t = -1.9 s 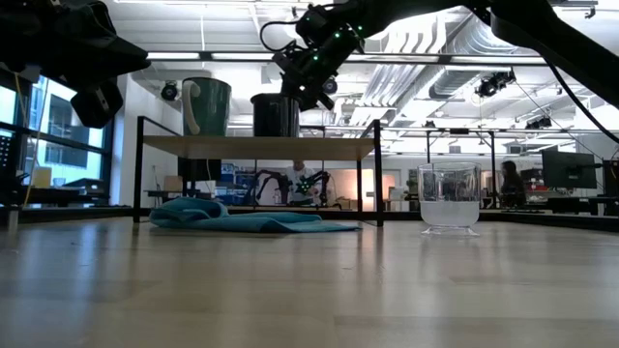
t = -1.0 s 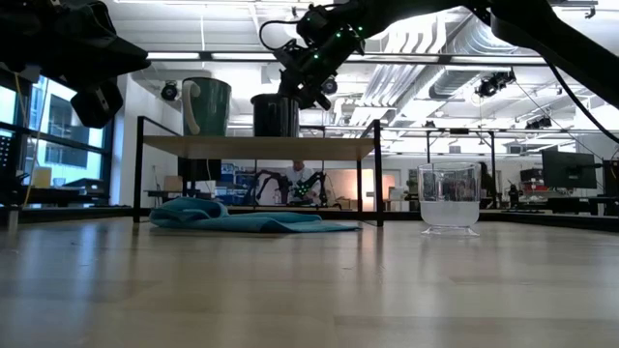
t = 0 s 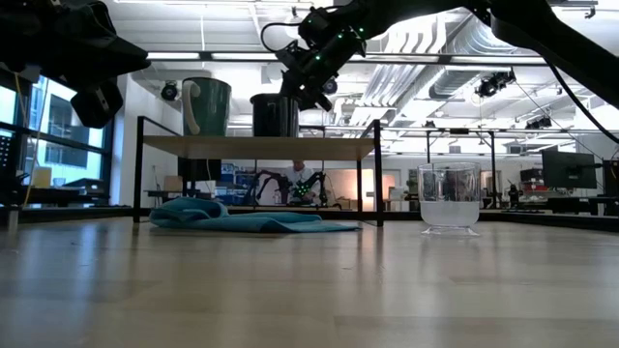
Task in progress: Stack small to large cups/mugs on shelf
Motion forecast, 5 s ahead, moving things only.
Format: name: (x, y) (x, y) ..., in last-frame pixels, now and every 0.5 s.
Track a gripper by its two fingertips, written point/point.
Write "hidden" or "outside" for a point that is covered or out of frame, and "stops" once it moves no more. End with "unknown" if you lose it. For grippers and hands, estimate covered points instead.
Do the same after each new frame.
robot's right gripper: (274, 107)/(281, 114) (273, 106)/(280, 113) (276, 108)/(282, 115) (276, 107)/(282, 115) (275, 106)/(281, 114) (280, 109)/(286, 116) (279, 107)/(283, 114) (280, 102)/(283, 108) (280, 87)/(284, 94) (295, 47)/(298, 56) (325, 24)/(326, 36)

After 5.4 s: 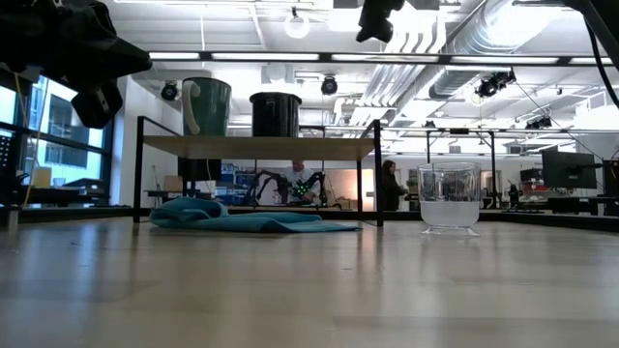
robot's right gripper: (358, 27)/(357, 40) outside/(370, 1) outside outside outside outside/(443, 10) (450, 32)/(449, 53) (458, 78)/(450, 96) (443, 134)/(435, 144) (436, 142)/(427, 147) (432, 169)/(421, 171)

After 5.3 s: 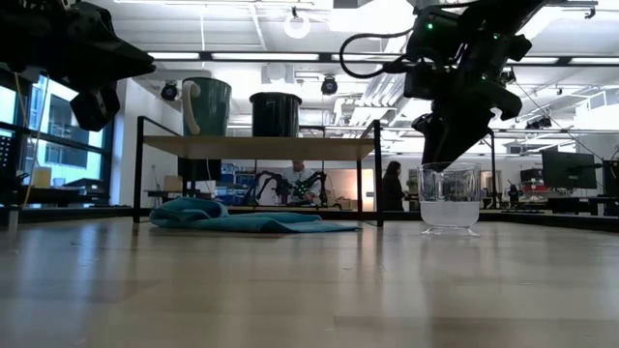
clear glass mug: (450, 198) (455, 198) (458, 198) (457, 197) (457, 197) (457, 197) (457, 197) (454, 197) (448, 197) (432, 197) (408, 197)
robot's right gripper: (433, 171)/(423, 173) (459, 180)/(449, 183) (469, 173)/(463, 182) (445, 166)/(437, 174) (433, 163)/(419, 166) (434, 159)/(419, 163) (436, 187)/(423, 191) (431, 191)/(430, 196) (432, 193)/(436, 197) (419, 191)/(428, 195) (401, 178)/(412, 186)

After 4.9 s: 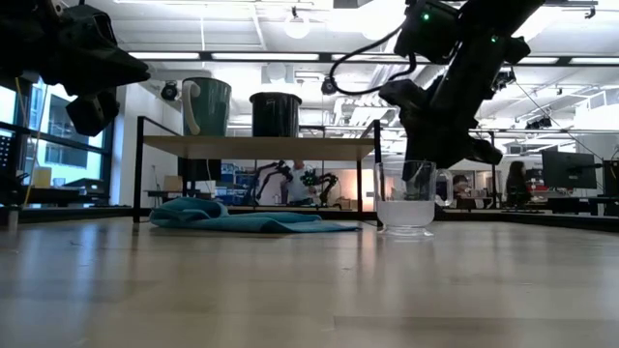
clear glass mug: (409, 197) (405, 198) (394, 197) stops
robot's right gripper: (404, 181)/(413, 187) (387, 166)/(405, 183) (374, 141)/(385, 165) (401, 126)/(398, 153) (432, 149)/(417, 166) (431, 147)/(415, 165) (419, 143)/(402, 159) (387, 107)/(369, 115) (383, 125)/(356, 123) (370, 158)/(343, 148) (374, 165)/(350, 158)

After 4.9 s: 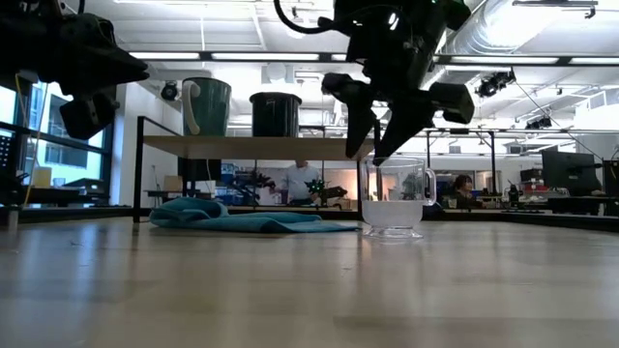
clear glass mug: (396, 197) (396, 197) (396, 197) (393, 196) (384, 178) (375, 161) (357, 134) (335, 93) (333, 76) (340, 83) (343, 91)
robot's right gripper: (374, 166)/(351, 159) (373, 178)/(350, 171) (367, 179)/(352, 174) (364, 179)/(361, 178) (366, 176)/(366, 176) (368, 159)/(368, 159) (359, 128)/(359, 128) (344, 89)/(344, 89) (347, 75)/(347, 75) (356, 80)/(356, 80) (359, 90)/(359, 90)

